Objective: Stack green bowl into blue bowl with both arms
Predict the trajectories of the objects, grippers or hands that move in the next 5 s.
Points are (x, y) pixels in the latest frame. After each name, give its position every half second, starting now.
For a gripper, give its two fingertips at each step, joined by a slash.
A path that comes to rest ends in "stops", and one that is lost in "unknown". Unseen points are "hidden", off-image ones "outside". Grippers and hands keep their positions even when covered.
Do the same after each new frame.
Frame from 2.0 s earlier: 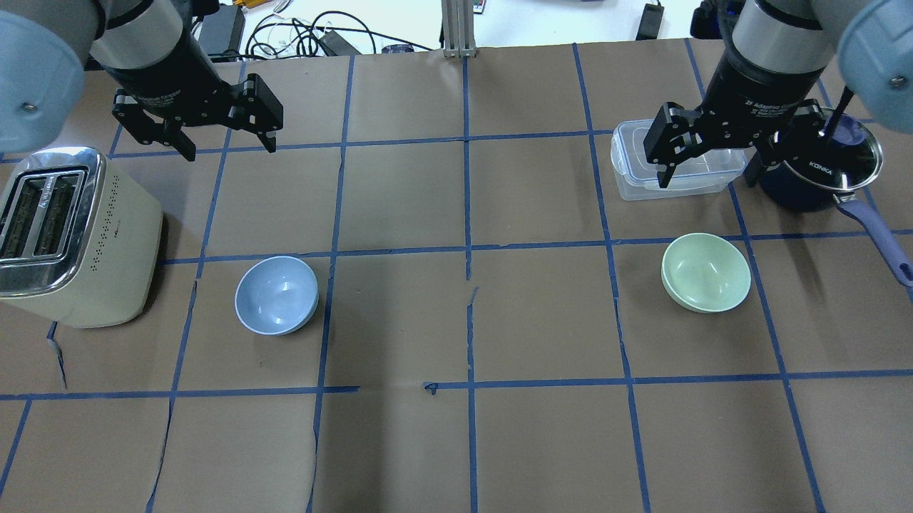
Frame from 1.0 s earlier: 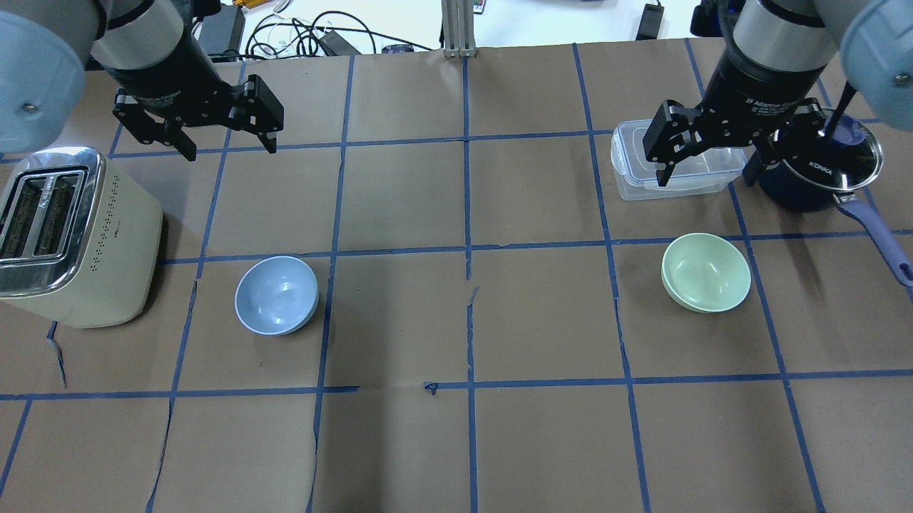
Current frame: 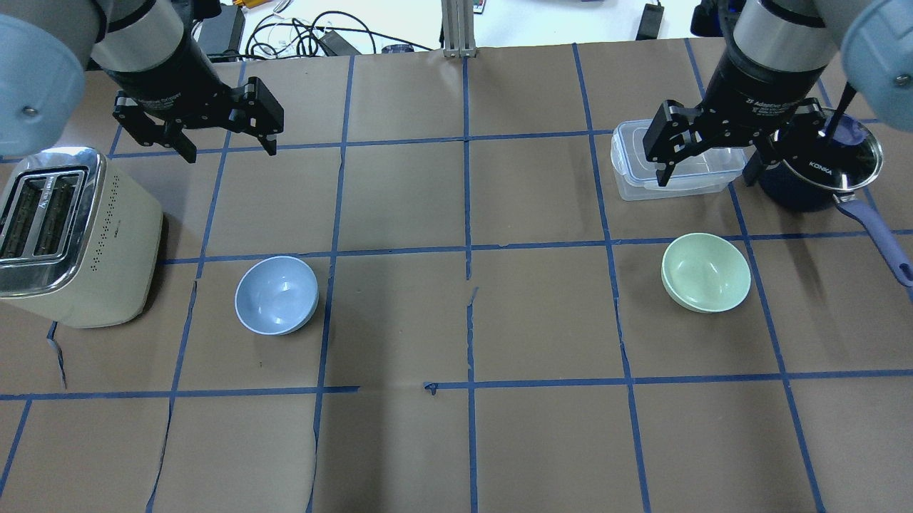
robot's left gripper: (193, 159)/(268, 152) (195, 159)/(270, 152) (204, 160)/(278, 152) (202, 158)/(277, 151) (201, 159)/(275, 151) (201, 159)/(275, 152) (201, 160)/(275, 154) (187, 206)/(255, 202) (192, 279)/(249, 273) (214, 303)/(263, 298) (236, 309)/(259, 306)
robot's right gripper: (663, 180)/(742, 181) (663, 181)/(743, 181) (663, 181)/(743, 181) (664, 180)/(743, 181) (664, 180)/(743, 180) (664, 179)/(744, 180) (665, 180)/(745, 180) (665, 181)/(745, 181) (673, 177)/(753, 178) (724, 159)/(804, 162) (766, 174)/(841, 174)

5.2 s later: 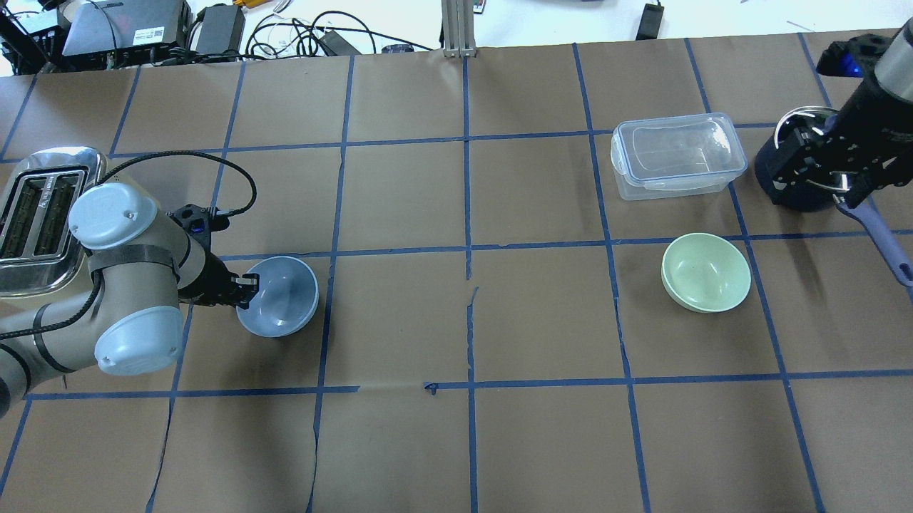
blue bowl: (278, 296) (301, 244) (405, 231) (445, 234) (457, 241) (468, 247) stops
green bowl: (705, 272) (705, 272) (705, 272) (703, 270) (700, 266) (699, 258) (692, 218) (646, 173) (546, 180) (485, 199) (470, 221)
robot's left gripper: (242, 303)/(249, 302) (257, 253)/(260, 253) (372, 236)/(375, 236) (424, 244)/(426, 243) (435, 251)/(438, 250) (400, 209)/(440, 198) (285, 163)/(346, 160) (216, 154)/(289, 154) (205, 156)/(279, 155) stops
robot's right gripper: (775, 199)/(844, 203) (752, 241)/(813, 247) (726, 251)/(780, 259) (716, 258)/(766, 266) (710, 267)/(750, 274) (728, 267)/(731, 268) (734, 232)/(737, 233) (682, 177)/(685, 177) (575, 175)/(578, 176) (523, 212)/(526, 212) (507, 237)/(510, 238)

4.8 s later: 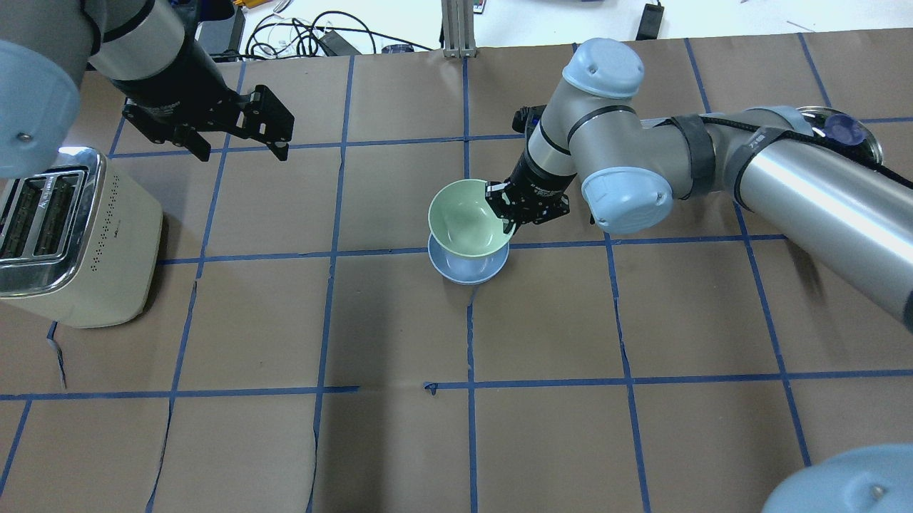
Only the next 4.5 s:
green bowl: (471, 218) (470, 227) (469, 236) stops
robot's right gripper: (508, 228)/(511, 229) (507, 244)/(509, 245) (499, 238)/(515, 241) (493, 208)/(535, 214) (543, 148)/(602, 159) (612, 127)/(682, 138) (618, 140)/(693, 146) (626, 171)/(703, 177) (649, 184)/(731, 188) (653, 179)/(735, 181)

